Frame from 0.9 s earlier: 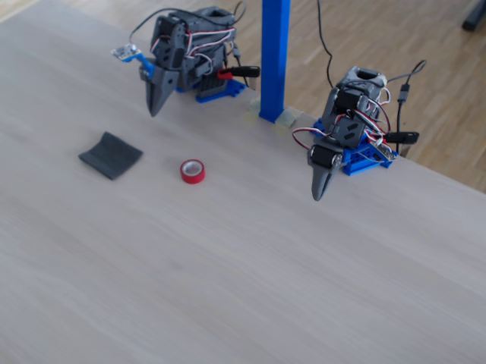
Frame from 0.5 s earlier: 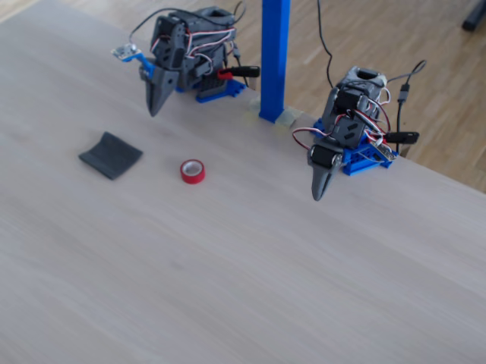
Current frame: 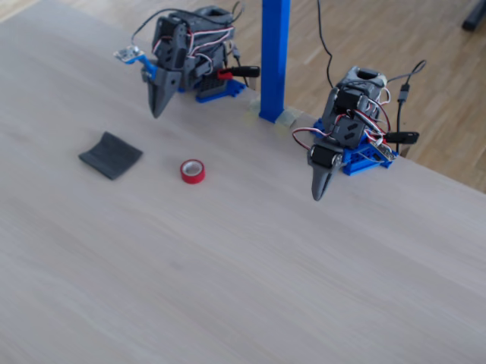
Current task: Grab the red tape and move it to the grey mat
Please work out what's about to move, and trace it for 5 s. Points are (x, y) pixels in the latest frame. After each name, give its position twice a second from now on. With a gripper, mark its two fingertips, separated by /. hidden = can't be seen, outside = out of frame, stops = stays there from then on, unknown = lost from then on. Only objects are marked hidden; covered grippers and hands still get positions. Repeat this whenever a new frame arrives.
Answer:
red tape roll: (192, 171) (192, 171) (192, 171) (192, 171) (192, 171) (192, 171) (191, 172) (188, 173) (175, 166) (144, 148) (115, 130)
left gripper: (154, 117)/(157, 118) (150, 100)/(162, 106) (130, 113)/(150, 119) (142, 138)/(165, 140) (157, 153)/(180, 155) (166, 165)/(189, 167) (166, 170)/(187, 171) (171, 173)/(184, 173) (161, 166)/(170, 166) (131, 146)/(140, 147) (104, 127)/(113, 128)

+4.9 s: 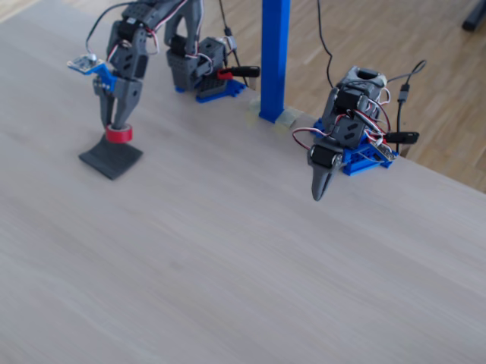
red tape roll: (119, 133) (99, 118) (106, 138) (111, 153) (112, 157) stops
left gripper: (107, 130)/(116, 131) (90, 115)/(98, 117) (96, 133)/(104, 137) (99, 148)/(109, 152) (92, 142)/(109, 151) (88, 118)/(108, 129) (114, 114)/(116, 116) (121, 113)/(124, 115) (147, 115)/(150, 117) (150, 115)/(153, 117) (153, 115)/(155, 117)

